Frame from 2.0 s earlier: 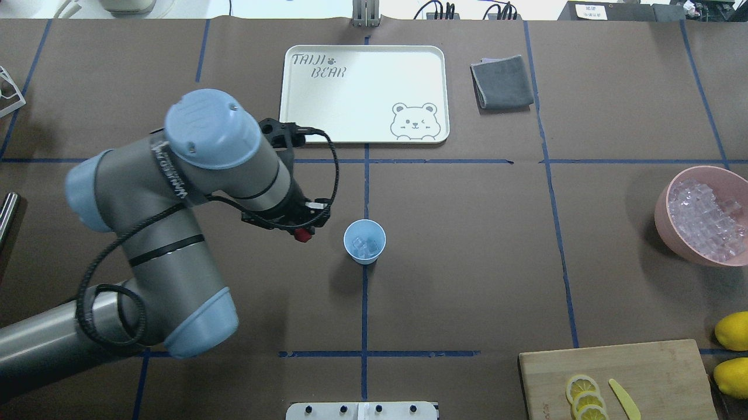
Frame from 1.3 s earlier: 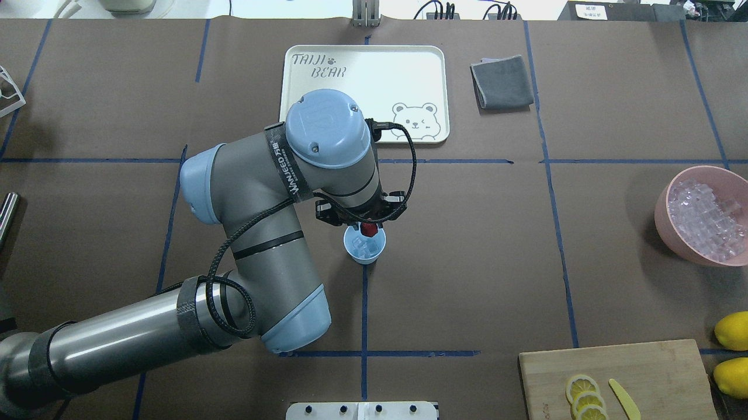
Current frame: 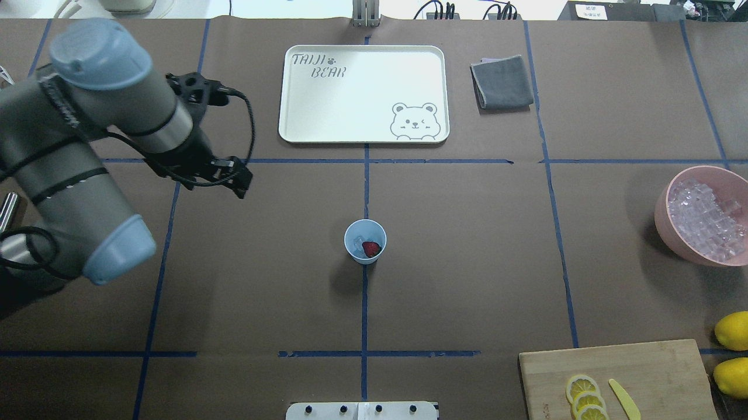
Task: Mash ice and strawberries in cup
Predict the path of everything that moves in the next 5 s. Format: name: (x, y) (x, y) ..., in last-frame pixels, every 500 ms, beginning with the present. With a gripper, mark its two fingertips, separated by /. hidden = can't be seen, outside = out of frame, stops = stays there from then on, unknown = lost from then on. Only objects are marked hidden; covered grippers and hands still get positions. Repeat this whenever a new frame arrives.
steel muddler with black tip: (4, 225) (4, 225) (4, 225) (4, 225) (4, 225) (4, 225) (4, 226) (15, 217) (35, 199) (108, 141) (207, 163)
robot's left gripper: (197, 186)/(243, 194) (18, 153)/(62, 166) outside outside outside/(5, 207) outside/(19, 218) outside/(26, 219) (9, 215)/(21, 217) (43, 178)/(54, 182) (126, 112)/(135, 119) (227, 137)/(232, 147)

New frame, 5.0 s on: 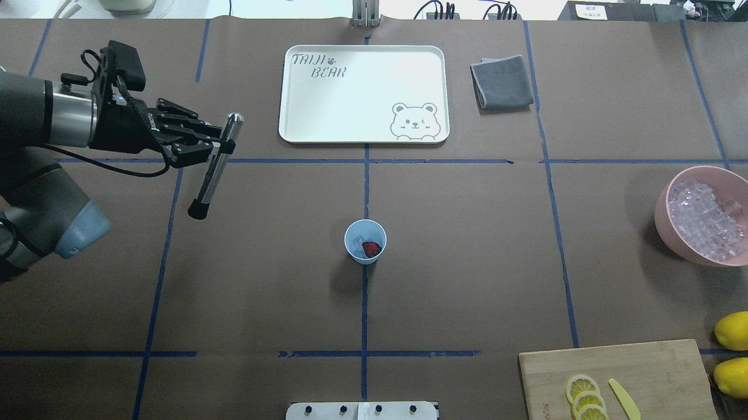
steel muddler with black tip: (216, 166) (294, 177) (350, 191) (358, 206) (366, 222) (373, 235) (374, 237) (373, 232) (372, 219) (372, 201) (355, 188)
robot's left gripper: (234, 139)/(239, 149) (318, 146)/(323, 160) (366, 168)/(371, 186) (377, 192)/(382, 211) (374, 202)/(379, 219) (380, 221)/(385, 238) (380, 223)/(385, 240) (379, 221)/(384, 238) (375, 192)/(381, 209) (386, 166)/(394, 183) (384, 160)/(392, 177)

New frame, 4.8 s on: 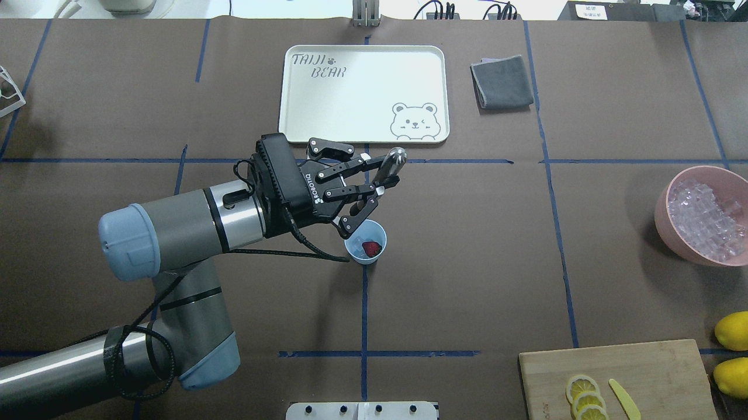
steel muddler with black tip: (373, 191) (335, 185) (279, 183) (179, 182) (66, 174) (6, 167) hidden hidden hidden (1, 210) (1, 210)
robot's left gripper: (390, 161)/(398, 179) (367, 159)/(375, 175) (301, 161)/(309, 175) (202, 157)/(210, 169) (82, 150)/(93, 160) outside/(10, 176) outside outside outside outside/(9, 211) outside/(26, 214)

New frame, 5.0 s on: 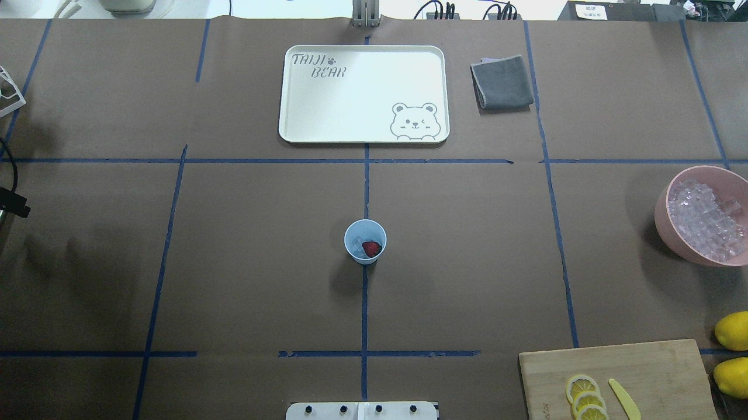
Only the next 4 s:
robot's left gripper: outside/(25, 213) outside outside outside outside outside outside stops

